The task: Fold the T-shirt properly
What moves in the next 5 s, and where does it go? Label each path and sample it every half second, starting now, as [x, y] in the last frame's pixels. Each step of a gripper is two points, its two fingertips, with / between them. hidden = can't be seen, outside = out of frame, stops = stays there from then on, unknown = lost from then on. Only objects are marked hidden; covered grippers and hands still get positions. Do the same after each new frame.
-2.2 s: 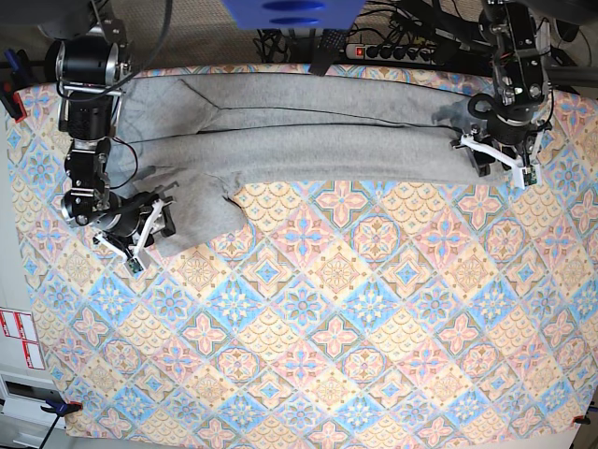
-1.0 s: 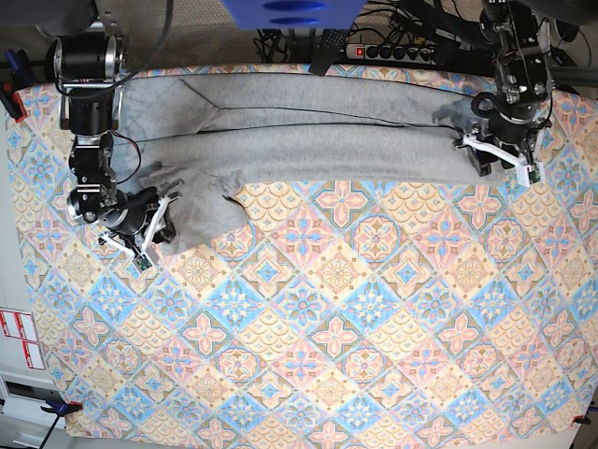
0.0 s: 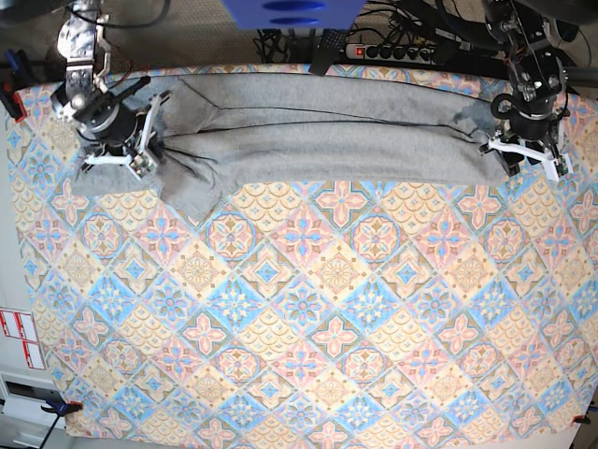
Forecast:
grey T-shirt: [278, 131] [278, 130] [278, 129] [278, 129] [278, 129] [278, 129] [278, 129] [278, 129] [278, 129] [272, 129] [252, 128]
robot's left gripper: [524, 161]/[504, 170] [524, 161]/[505, 170] [527, 156]/[507, 163] [513, 136]/[492, 138] [505, 144]/[478, 145] [509, 151]/[482, 151] [494, 151]/[467, 150] [491, 143]/[465, 144] [467, 141]/[463, 141] [458, 145]/[454, 144] [384, 151]/[380, 151]
robot's right gripper: [151, 151]/[150, 152] [136, 106]/[135, 107] [145, 119]/[129, 128] [164, 129]/[148, 138] [164, 133]/[149, 142] [164, 133]/[149, 142] [167, 136]/[151, 145] [166, 142]/[150, 151] [166, 142]/[150, 151] [164, 142]/[148, 151] [133, 143]/[117, 150]

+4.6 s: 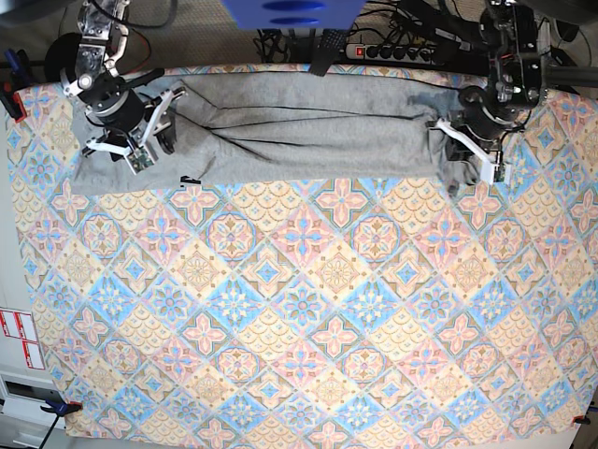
grey T-shirt: [271, 129] [248, 128] [232, 128] [228, 128] [228, 128] [228, 128] [228, 128] [228, 128] [228, 128] [241, 130] [240, 132]
robot's left gripper: [448, 151]/[444, 151] [366, 150]/[362, 149] [315, 146]/[311, 145] [296, 139]/[292, 137] [342, 149]/[312, 132] [412, 141]/[383, 130] [411, 139]/[382, 129] [410, 139]/[382, 129] [410, 139]/[382, 129] [411, 142]/[382, 131] [413, 149]/[384, 139]
robot's right gripper: [165, 143]/[149, 151] [122, 147]/[106, 154] [88, 156]/[72, 160] [86, 158]/[69, 162] [86, 157]/[69, 162] [73, 148]/[55, 153] [96, 144]/[78, 149] [102, 137]/[85, 141] [109, 129]/[94, 133] [132, 133]/[128, 134] [167, 169]/[164, 171]

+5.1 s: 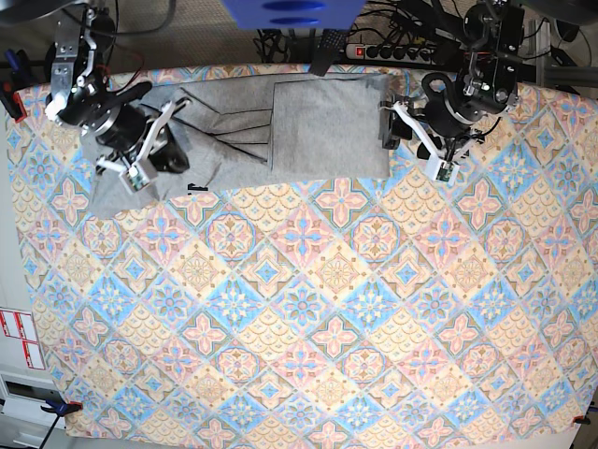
grey T-shirt: [238, 133] [238, 133] [238, 133] [239, 133] [241, 132] [249, 132] [269, 131] [293, 128] [309, 129] stops
robot's left gripper: [413, 149]/[385, 140] [413, 151]/[384, 141] [414, 152]/[385, 142] [413, 152]/[385, 142] [413, 152]/[385, 142] [414, 160]/[385, 150] stops
robot's right gripper: [182, 158]/[179, 160] [120, 156]/[94, 162] [121, 171]/[99, 172] [122, 147]/[101, 150] [134, 144]/[126, 146] [143, 145]/[141, 146] [182, 151]/[179, 152] [242, 115]/[241, 117] [304, 143]/[303, 145] [325, 153]/[324, 156] [251, 189]/[241, 206]

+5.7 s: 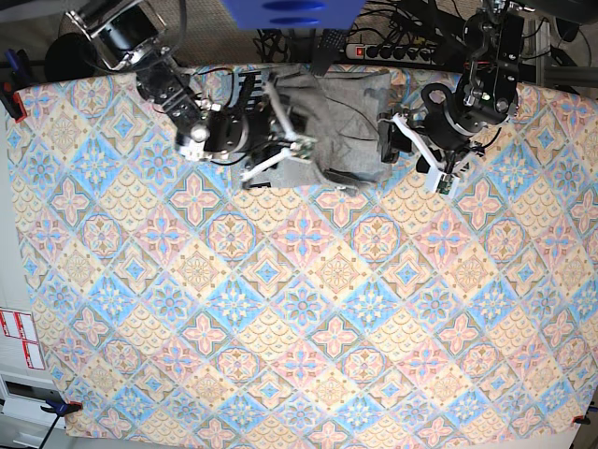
grey T-shirt: [308, 128] [308, 126] [307, 127] [307, 129] [300, 132] [284, 161] [278, 180] [279, 181] [279, 181] [248, 189] [173, 207]
robot's left gripper: [413, 164]/[384, 154] [401, 159]/[373, 148] [349, 106]/[326, 86] [350, 82]/[342, 74] [368, 122]/[361, 114] [332, 196]/[325, 187] [330, 245]/[321, 238] [442, 208]/[430, 207] [446, 186]/[435, 185] [443, 185]/[431, 184] [439, 184]/[428, 183]
robot's right gripper: [287, 125]/[283, 139] [310, 147]/[308, 163] [254, 174]/[247, 186] [257, 181]/[250, 192] [235, 157]/[231, 167] [211, 130]/[207, 140] [212, 146]/[207, 156] [307, 191]/[303, 203] [310, 159]/[308, 164] [280, 182]/[277, 185] [186, 210]/[183, 213]

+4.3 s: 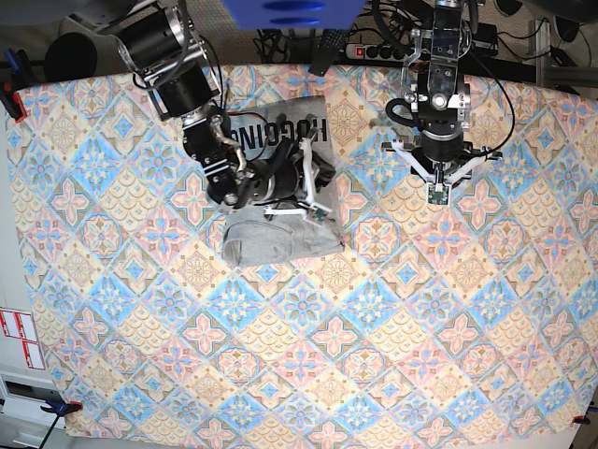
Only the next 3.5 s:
grey T-shirt: [279, 181] [201, 200] [149, 213] stops
robot's left gripper: [444, 186]/[432, 185] [439, 184]/[428, 183] [437, 184]/[426, 183] [406, 173]/[394, 171] [408, 107]/[396, 104] [401, 27]/[400, 27] [417, 4]/[416, 4] [403, 0]/outside
robot's right gripper: [310, 167]/[308, 171] [220, 200]/[217, 203] [164, 216]/[160, 219] [169, 205]/[165, 209] [78, 101]/[78, 101] [110, 2]/[109, 2] outside [214, 6]/[214, 6]

